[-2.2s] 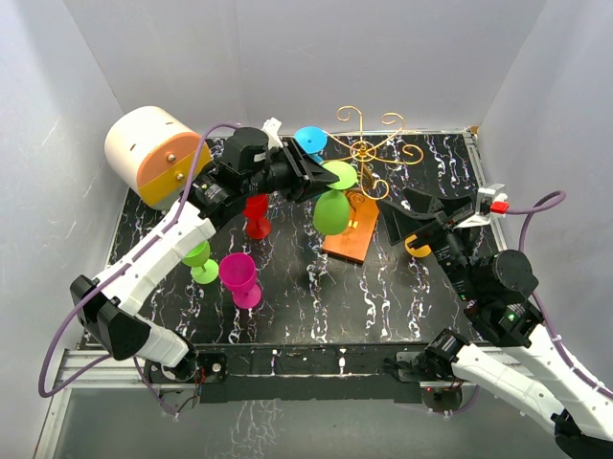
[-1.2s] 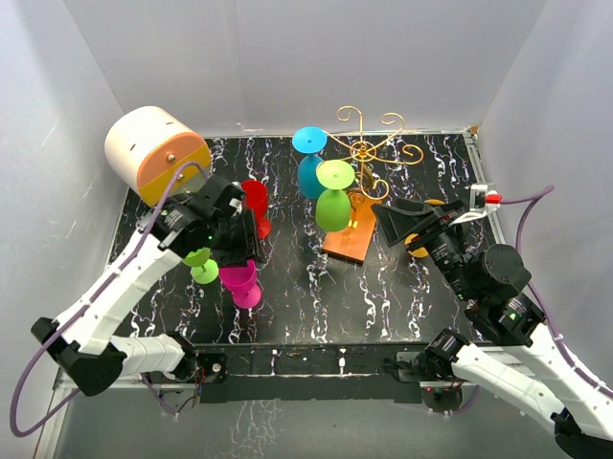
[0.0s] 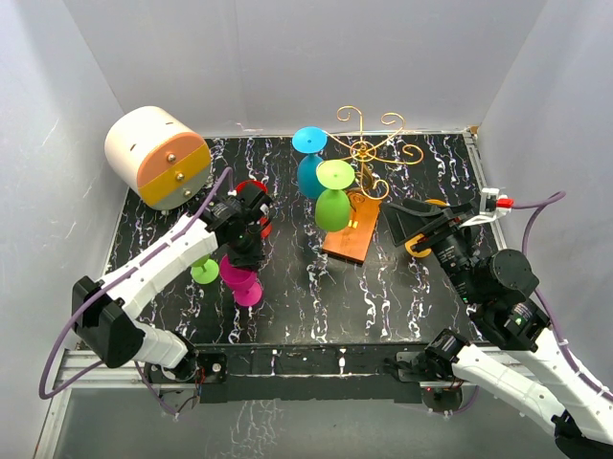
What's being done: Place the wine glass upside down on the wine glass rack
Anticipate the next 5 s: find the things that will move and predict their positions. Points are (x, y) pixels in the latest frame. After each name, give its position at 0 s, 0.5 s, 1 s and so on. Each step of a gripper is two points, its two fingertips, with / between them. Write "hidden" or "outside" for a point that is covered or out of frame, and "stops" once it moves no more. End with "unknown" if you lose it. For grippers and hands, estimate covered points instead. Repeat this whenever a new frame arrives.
magenta wine glass: (240, 279) (244, 244) (240, 197) (245, 141) (270, 105) (274, 101) (276, 101) (280, 102) (286, 105) (310, 123) (330, 184)
robot's left gripper: (255, 270)/(255, 270) (257, 242)/(257, 242) (241, 200)/(241, 200) (239, 148)/(239, 148) (264, 124)/(264, 124) (264, 125)/(264, 125) (265, 125)/(265, 125) (268, 128)/(268, 128) (266, 130)/(272, 135) (256, 165)/(270, 172) (265, 166)/(274, 175)
robot's right gripper: (381, 201)/(402, 198) (368, 200)/(389, 196) (352, 193)/(370, 187) (338, 177)/(349, 174) (321, 103)/(320, 116) (311, 84)/(305, 101) (326, 77)/(317, 90) (309, 74)/(306, 79) (308, 80)/(307, 82) (341, 89)/(341, 89) (342, 161)/(343, 158)

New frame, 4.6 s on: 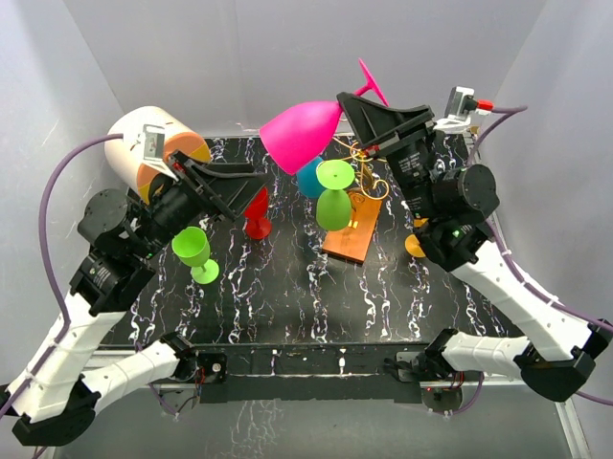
magenta wine glass: (314, 126) (333, 190) (353, 227) (360, 228) (349, 227) (354, 224) (363, 225) (364, 224) (363, 223) (371, 221) (393, 213)
robot's left gripper: (254, 167)/(268, 174) (270, 165)/(278, 173) (311, 183)/(317, 179) (328, 195)/(333, 186) (339, 200)/(342, 193) (348, 200)/(348, 199) (356, 197)/(356, 197) (357, 196)/(357, 196) (356, 200)/(356, 200) (355, 205)/(356, 201) (336, 213)/(340, 198)
robot's right gripper: (341, 93)/(342, 93) (343, 170)/(344, 168) (351, 212)/(353, 208) (355, 213)/(357, 210) (339, 212)/(341, 209) (342, 215)/(347, 206) (355, 237)/(373, 217) (387, 211)/(396, 220) (374, 195)/(379, 202) (369, 197)/(370, 198) (399, 195)/(400, 196)

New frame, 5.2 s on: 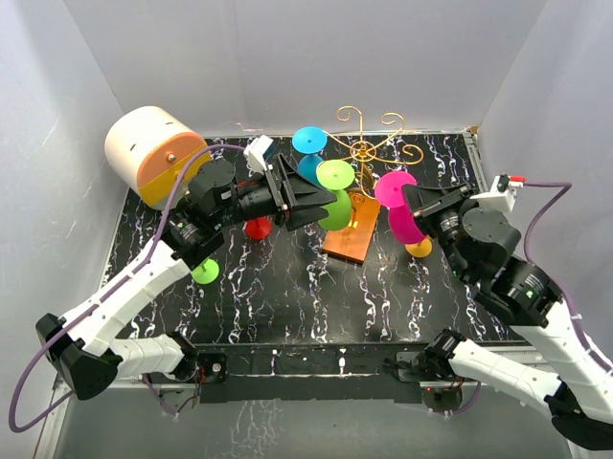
magenta wine glass: (402, 209) (391, 191) (388, 190) (381, 190) (375, 195) (377, 205) (383, 211) (383, 212) (373, 213) stops
robot's left gripper: (328, 212)/(335, 198) (318, 210)/(327, 195) (314, 209)/(323, 193) (313, 207)/(321, 192) (312, 207)/(320, 191) (311, 204)/(319, 188) (307, 204)/(316, 188) (288, 212)/(302, 197) (260, 215)/(282, 201) (251, 210)/(267, 206) (253, 202)/(268, 199)
robot's right gripper: (404, 185)/(405, 187) (390, 168)/(391, 169) (387, 166)/(388, 167) (383, 164)/(384, 165) (375, 171)/(376, 172) (380, 183)/(381, 184) (391, 184)/(391, 185) (393, 182)/(397, 189) (404, 182)/(416, 203) (426, 199)/(443, 216) (416, 193)/(440, 200)

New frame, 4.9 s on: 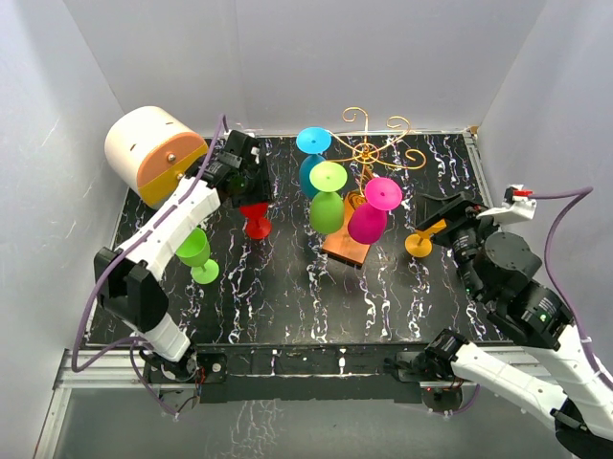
red wine glass: (253, 207) (253, 207) (249, 210) (227, 178) (213, 147) (222, 118) (230, 101) (232, 101) (230, 100) (229, 103) (241, 118)
robot's left gripper: (253, 203)/(268, 200) (254, 200)/(267, 197) (261, 202)/(262, 202) (244, 187)/(245, 187) (209, 144)/(209, 144) (214, 117)/(214, 117) (217, 108)/(217, 108) (222, 108)/(222, 108) (218, 109)/(219, 109) (218, 112)/(219, 111) (207, 139)/(216, 136)
robot's right gripper: (417, 194)/(441, 203) (404, 191)/(428, 192) (394, 188)/(416, 184) (384, 175)/(404, 171) (323, 152)/(336, 154) (275, 103)/(274, 119) (266, 81)/(262, 97) (258, 85)/(257, 92) (258, 83)/(257, 87) (252, 82)/(251, 86) (257, 86)/(257, 89)

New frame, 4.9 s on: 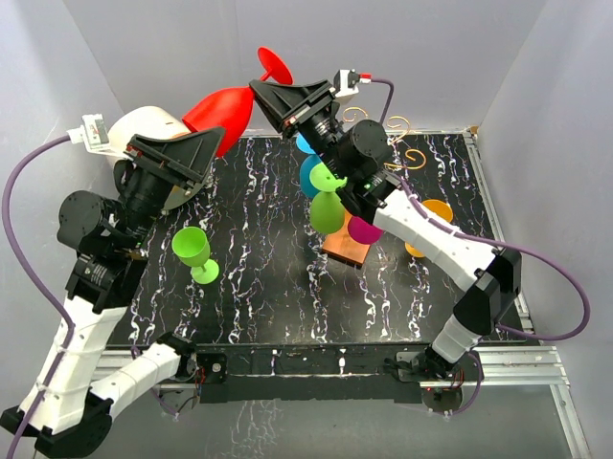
red wine glass: (231, 110) (268, 140) (304, 182) (300, 198) (291, 205) (283, 204) (281, 203) (269, 193) (254, 175) (260, 155) (272, 121)
robot's left gripper: (212, 129)/(220, 126) (192, 164)/(204, 163) (219, 167)/(231, 172) (238, 167)/(246, 163) (254, 176)/(257, 165) (269, 179)/(269, 176) (274, 181)/(274, 177) (267, 179)/(267, 179) (246, 162)/(247, 162) (258, 138)/(258, 138) (278, 100)/(278, 100)
robot's right gripper: (253, 82)/(253, 85) (285, 112)/(287, 112) (309, 164)/(311, 159) (302, 186)/(304, 181) (285, 194)/(287, 189) (275, 193)/(276, 188) (272, 194)/(273, 190) (271, 198)/(276, 184) (293, 207)/(306, 171) (332, 211)/(346, 177) (372, 213)/(386, 176)

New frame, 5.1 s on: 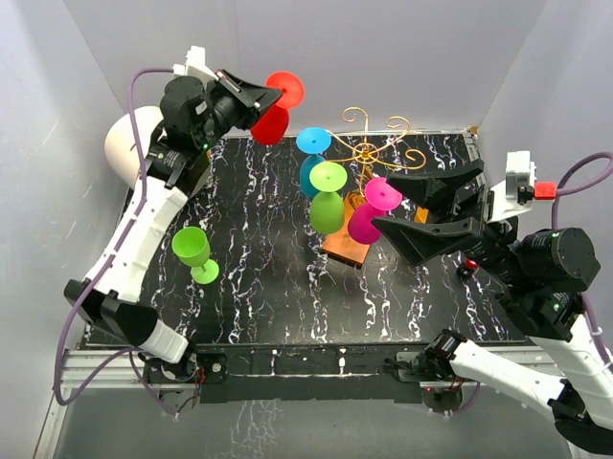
red wine glass: (274, 112) (297, 95) (310, 102) (318, 116) (327, 129) (339, 135) (349, 132) (355, 127) (352, 123) (344, 123) (331, 127)
robot's left gripper: (279, 92)/(279, 92) (303, 78)/(304, 77) (315, 78)/(315, 78) (324, 95)/(325, 94) (330, 109)/(330, 109) (341, 118)/(341, 118) (354, 111)/(354, 111) (362, 107)/(362, 107) (357, 104)/(357, 103) (349, 103)/(349, 103) (338, 107)/(338, 107)
robot's right gripper: (371, 214)/(385, 177) (383, 226)/(393, 186) (377, 228)/(387, 190) (378, 230)/(387, 191) (378, 231)/(386, 192) (375, 233)/(383, 194) (377, 233)/(385, 195) (375, 234)/(383, 195) (372, 230)/(381, 193) stops

